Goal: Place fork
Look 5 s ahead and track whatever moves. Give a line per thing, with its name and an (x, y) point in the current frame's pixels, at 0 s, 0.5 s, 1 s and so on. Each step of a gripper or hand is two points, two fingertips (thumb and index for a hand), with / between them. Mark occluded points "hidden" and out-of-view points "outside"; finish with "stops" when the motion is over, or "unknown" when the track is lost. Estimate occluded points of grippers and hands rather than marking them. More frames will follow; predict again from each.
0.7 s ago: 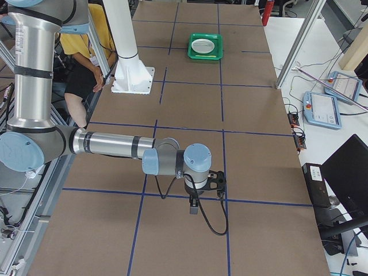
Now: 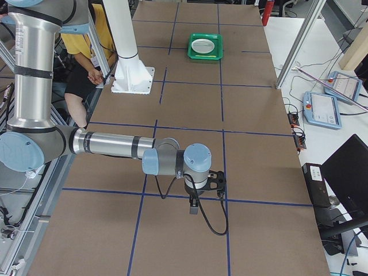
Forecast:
pale plastic fork: (202, 47) (202, 47) (202, 47) (202, 47) (202, 47) (202, 47) (202, 46) (202, 46) (204, 41) (205, 36) (206, 34)
hand on the right: (94, 76)/(91, 81) (96, 78)/(94, 83) (97, 81)/(94, 87) (97, 84)/(94, 89) (97, 83)/(96, 89) (97, 84)/(98, 89) stops
robot's left gripper: outside outside/(208, 1) (208, 13)/(207, 18) (205, 33)/(204, 38) (204, 40)/(203, 45) (202, 44)/(201, 49) (201, 45)/(201, 49) (201, 47)/(201, 48) (200, 45)/(200, 46) (205, 36)/(205, 37) (205, 37)/(205, 38)

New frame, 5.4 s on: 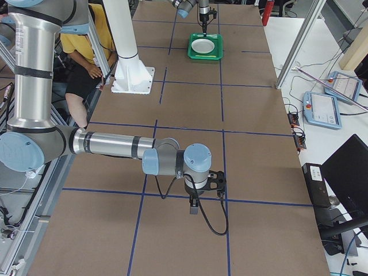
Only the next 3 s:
hand on the left: (99, 71)/(101, 76) (93, 73)/(92, 78) (92, 78)/(91, 83) (93, 84)/(91, 90) (96, 87)/(95, 94) (98, 87)/(99, 96) (94, 76)/(96, 84)
robot's left gripper: (205, 38)/(204, 39) (204, 38)/(203, 40) (204, 34)/(203, 37) (210, 21)/(209, 25) (211, 2)/(209, 7) outside/(203, 1) outside/(202, 1)

